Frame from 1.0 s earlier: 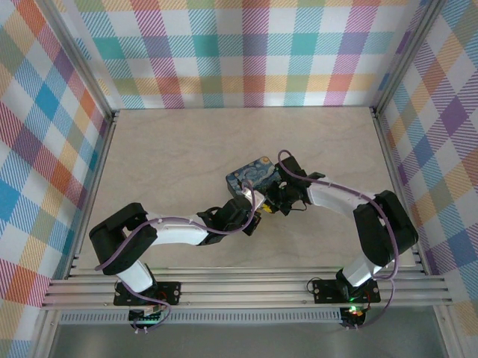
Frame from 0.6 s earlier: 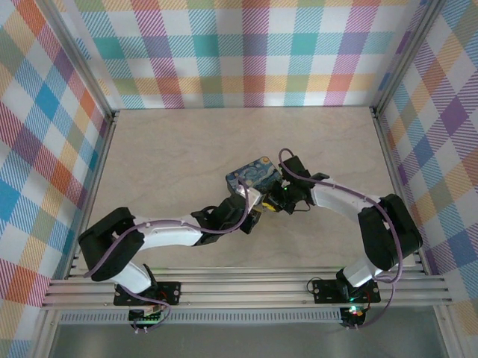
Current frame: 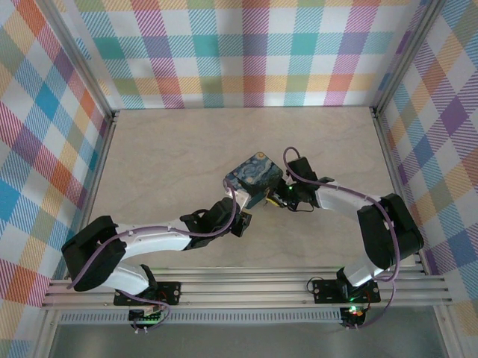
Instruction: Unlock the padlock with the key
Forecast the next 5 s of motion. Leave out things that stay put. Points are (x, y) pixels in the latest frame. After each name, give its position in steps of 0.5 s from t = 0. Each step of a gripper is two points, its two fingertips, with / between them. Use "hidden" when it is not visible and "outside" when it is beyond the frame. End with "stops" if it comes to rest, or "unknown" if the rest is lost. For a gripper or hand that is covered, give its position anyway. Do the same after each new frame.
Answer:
small blue padlock with keys: (267, 198) (268, 191) (268, 186) (245, 198) (219, 216) (212, 225) stops
robot's left gripper: (242, 211)/(248, 215) (227, 206)/(249, 217) (209, 191)/(236, 200) (164, 192)/(192, 186) (152, 213)/(179, 201) (155, 216)/(182, 206) (152, 192)/(181, 188) (157, 175)/(186, 179) (149, 188)/(176, 188) (158, 179)/(183, 180) (156, 179)/(180, 179)
robot's right gripper: (268, 198)/(269, 199) (270, 190)/(271, 191) (272, 181)/(273, 182) (246, 188)/(248, 188) (214, 221)/(215, 221) (214, 220)/(222, 220) (235, 178)/(262, 175) (299, 175)/(327, 174) (319, 179)/(345, 181) (321, 174)/(346, 175) (320, 171)/(344, 172)

